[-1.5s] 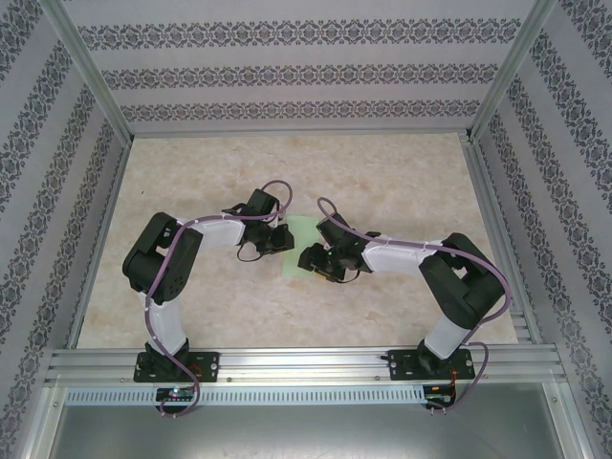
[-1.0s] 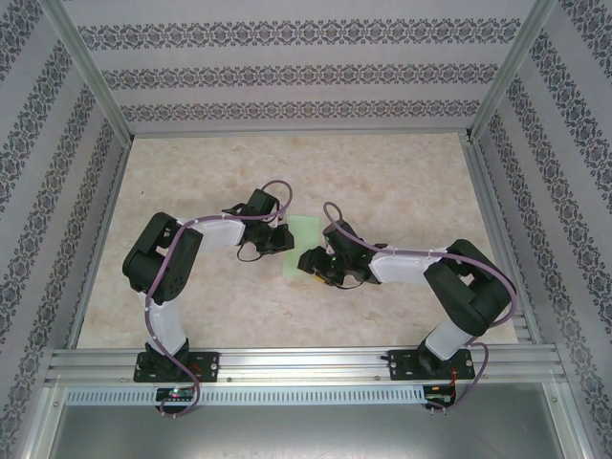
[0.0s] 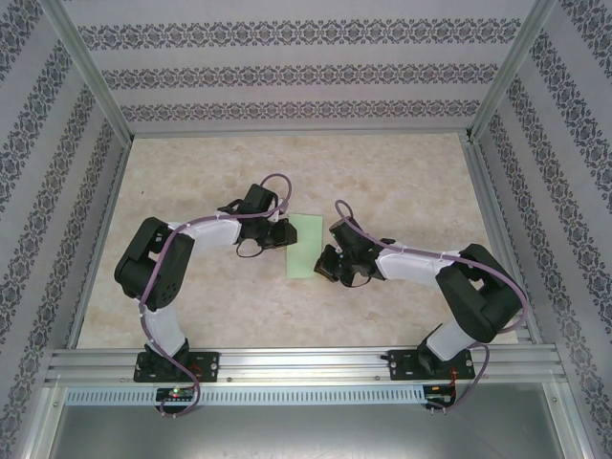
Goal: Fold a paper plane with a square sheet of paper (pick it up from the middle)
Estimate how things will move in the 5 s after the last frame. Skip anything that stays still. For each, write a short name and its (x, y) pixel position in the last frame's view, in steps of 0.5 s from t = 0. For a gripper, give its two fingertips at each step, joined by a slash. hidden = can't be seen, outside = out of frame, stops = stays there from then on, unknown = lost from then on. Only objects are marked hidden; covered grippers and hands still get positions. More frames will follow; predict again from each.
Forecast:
robot's left gripper: (292, 242)/(296, 241) (292, 246)/(295, 245) (291, 246)/(294, 245) (289, 240)/(292, 240) (288, 245)/(290, 245) (288, 245)/(290, 244) (288, 245)/(290, 245) (288, 245)/(290, 245) (288, 245)/(290, 245) (285, 241)/(289, 241) (268, 239)/(272, 238)
robot's right gripper: (316, 273)/(316, 273) (315, 272)/(315, 272) (301, 257)/(301, 257) (298, 258)/(299, 258) (294, 258)/(294, 258) (296, 261)/(296, 261) (295, 260)/(296, 260) (295, 259)/(295, 259) (296, 260)/(296, 260) (293, 258)/(298, 261) (289, 256)/(298, 260)

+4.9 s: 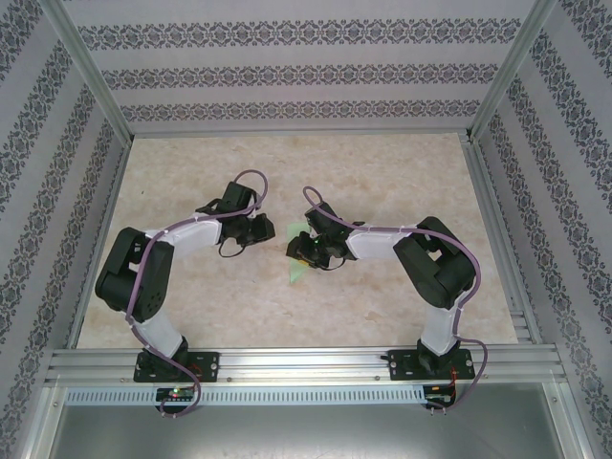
robot's left gripper: (268, 236)/(272, 234) (274, 245)/(277, 244) (284, 248)/(286, 247) (291, 258)/(291, 258) stops
robot's right gripper: (289, 256)/(298, 260) (291, 257)/(298, 261) (297, 260)/(298, 260) (297, 260)/(297, 260) (297, 260)/(297, 260) (303, 261)/(303, 261) (310, 259)/(310, 259) (315, 254)/(316, 254) (324, 242)/(324, 242) (298, 273)/(298, 273) (296, 276)/(296, 276)

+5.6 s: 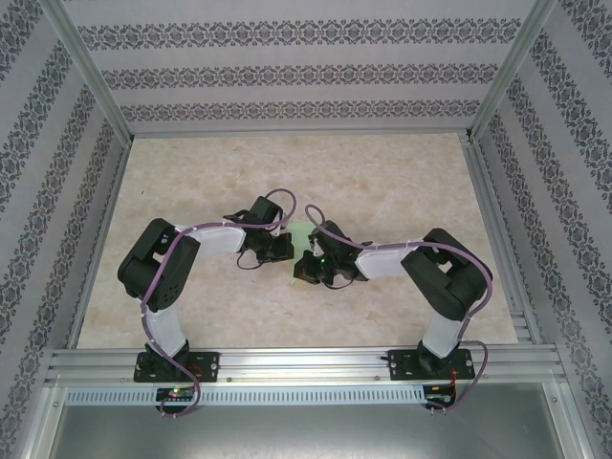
robot's left gripper: (290, 258)/(290, 257) (290, 258)/(290, 258) (290, 258)/(290, 258) (290, 257)/(290, 257) (289, 256)/(291, 256) (294, 265)/(296, 265) (293, 276)/(294, 275) stops
robot's right gripper: (294, 277)/(294, 277) (290, 279)/(290, 279) (289, 282)/(289, 282) (305, 258)/(305, 259) (305, 265)/(305, 265) (305, 265)/(305, 265) (305, 265)/(305, 265) (299, 268)/(299, 268) (306, 261)/(306, 261) (324, 244)/(324, 244) (307, 254)/(308, 254)

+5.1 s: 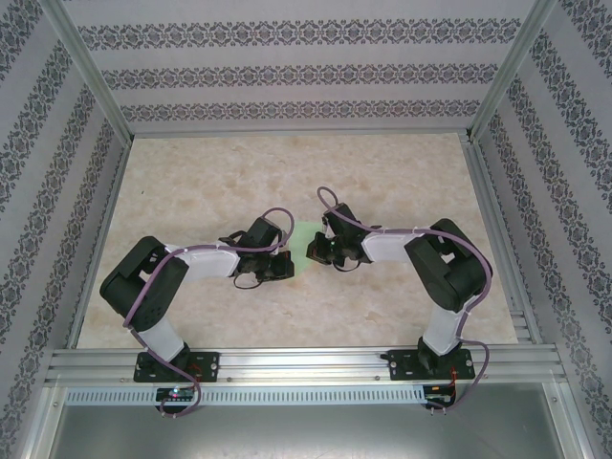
robot's left gripper: (291, 274)/(292, 274) (300, 264)/(300, 264) (301, 269)/(301, 269) (293, 279)/(293, 279) (283, 281)/(283, 281) (296, 259)/(296, 259) (290, 259)/(290, 259) (288, 259)/(289, 259) (288, 259)/(289, 259) (285, 258)/(288, 258) (276, 238)/(295, 238)
robot's right gripper: (308, 256)/(308, 256) (307, 256)/(307, 256) (308, 256)/(308, 256) (308, 256)/(308, 256) (307, 254)/(309, 255) (317, 234)/(330, 242) (316, 245)/(327, 252) (310, 246)/(321, 253) (305, 242)/(313, 248) (309, 248)/(309, 248) (325, 231)/(325, 231)

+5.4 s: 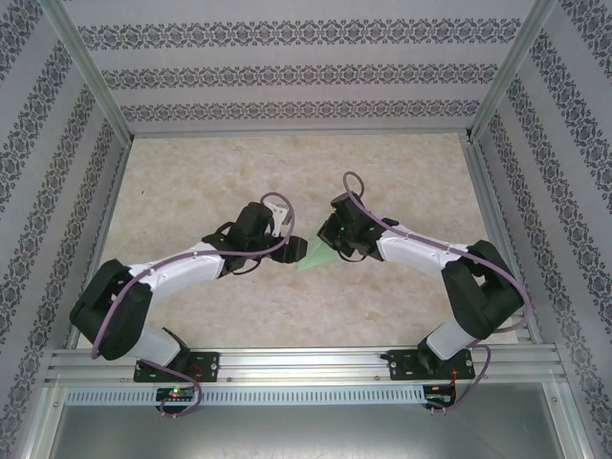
robot's left gripper: (285, 242)/(305, 247) (296, 255)/(309, 266) (304, 256)/(307, 259) (312, 260)/(312, 261) (317, 267)/(318, 268) (314, 270)/(314, 271) (312, 269)/(312, 269) (310, 268)/(311, 268) (299, 261)/(307, 260) (306, 262)/(310, 262) (313, 262)/(316, 262)
robot's right gripper: (322, 236)/(322, 236) (322, 239)/(322, 239) (320, 236)/(323, 241) (328, 232)/(339, 243) (332, 240)/(344, 247) (331, 251)/(340, 256) (323, 250)/(332, 254) (322, 252)/(332, 256) (320, 251)/(332, 256) (323, 250)/(336, 256) (325, 250)/(337, 256)

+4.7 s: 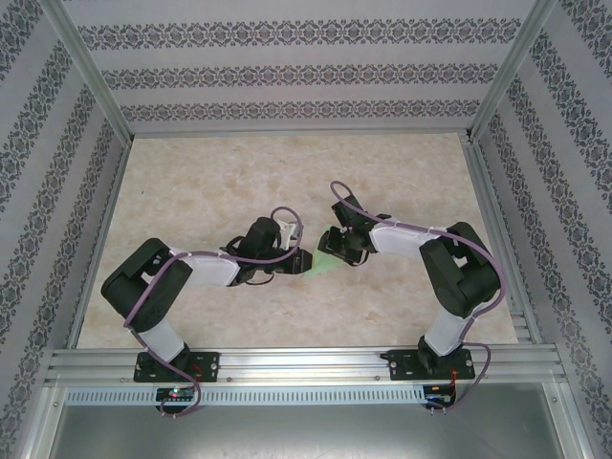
robot's right gripper: (324, 250)/(337, 256) (325, 251)/(337, 256) (327, 252)/(337, 257) (325, 251)/(337, 257) (325, 252)/(337, 258) (325, 252)/(337, 258) (325, 252)/(337, 258) (329, 243)/(342, 250) (322, 242)/(322, 242) (323, 250)/(323, 250) (326, 247)/(326, 247)

